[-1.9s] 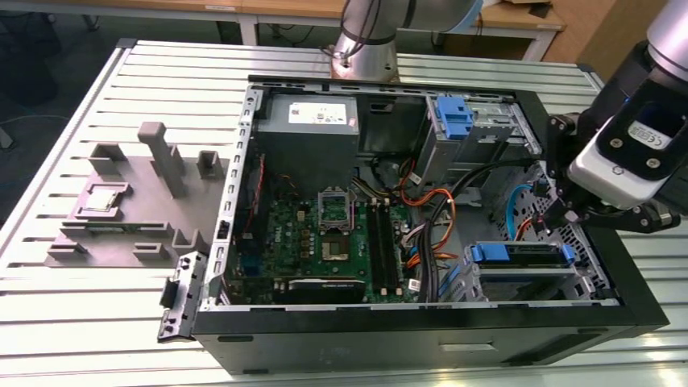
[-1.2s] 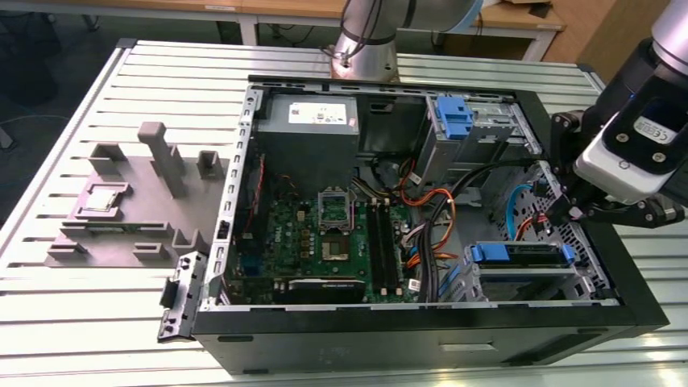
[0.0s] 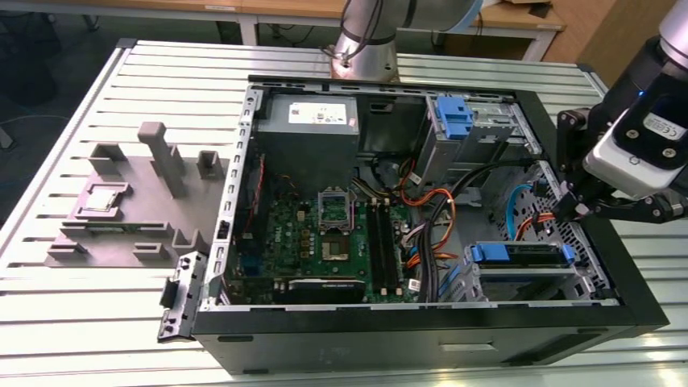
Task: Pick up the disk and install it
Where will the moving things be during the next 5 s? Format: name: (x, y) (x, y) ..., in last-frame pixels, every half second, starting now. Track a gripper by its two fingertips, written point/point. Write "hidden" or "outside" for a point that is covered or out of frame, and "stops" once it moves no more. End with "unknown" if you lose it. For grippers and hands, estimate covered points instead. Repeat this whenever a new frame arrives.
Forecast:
black robot gripper: (554, 209)/(560, 217) (557, 208)/(564, 216) (559, 206)/(569, 217) (560, 204)/(574, 219) (560, 201)/(579, 221) (561, 198)/(584, 223) (561, 196)/(589, 225) stops

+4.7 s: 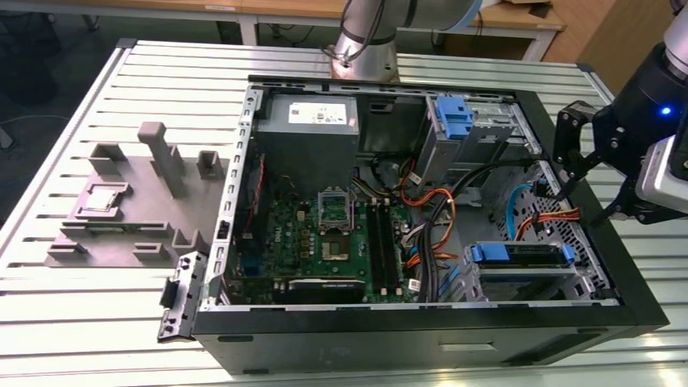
black robot gripper: (559, 197)/(591, 224) (560, 198)/(591, 223) (562, 199)/(591, 221) (563, 200)/(590, 220) (565, 201)/(592, 221) (566, 203)/(594, 221) (568, 204)/(596, 221) (569, 206)/(597, 221) (571, 209)/(599, 221) (574, 210)/(598, 221) (576, 211)/(598, 221)

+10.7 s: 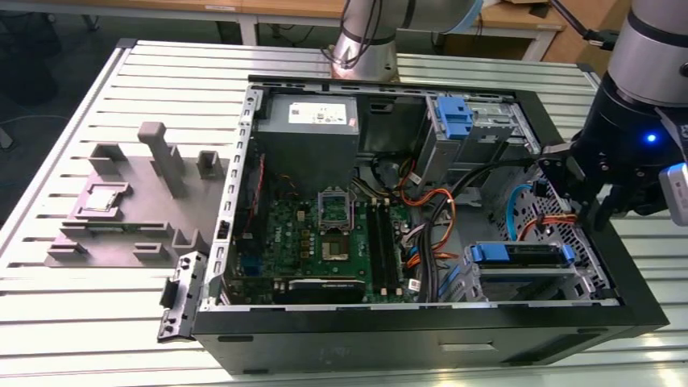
black robot gripper: (577, 219)/(598, 228) (579, 220)/(596, 227) (581, 220)/(594, 227) (581, 221)/(592, 228) (579, 223)/(590, 230) (577, 224)/(588, 231) (575, 226)/(586, 233) stops

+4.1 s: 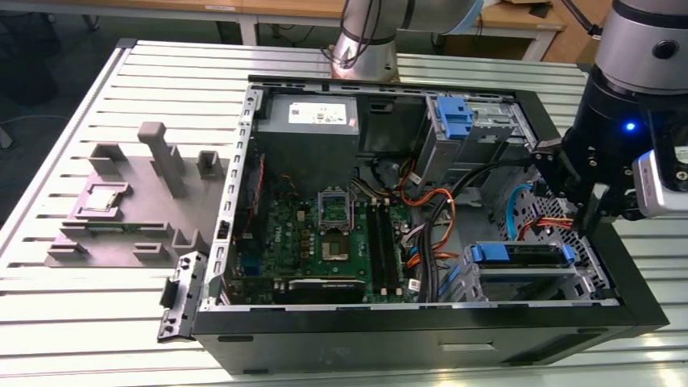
black robot gripper: (575, 226)/(586, 233) (575, 226)/(586, 233) (574, 228)/(584, 236) (573, 231)/(582, 239) (570, 230)/(579, 239) (566, 228)/(574, 237) (564, 227)/(571, 236) (562, 229)/(569, 238) stops

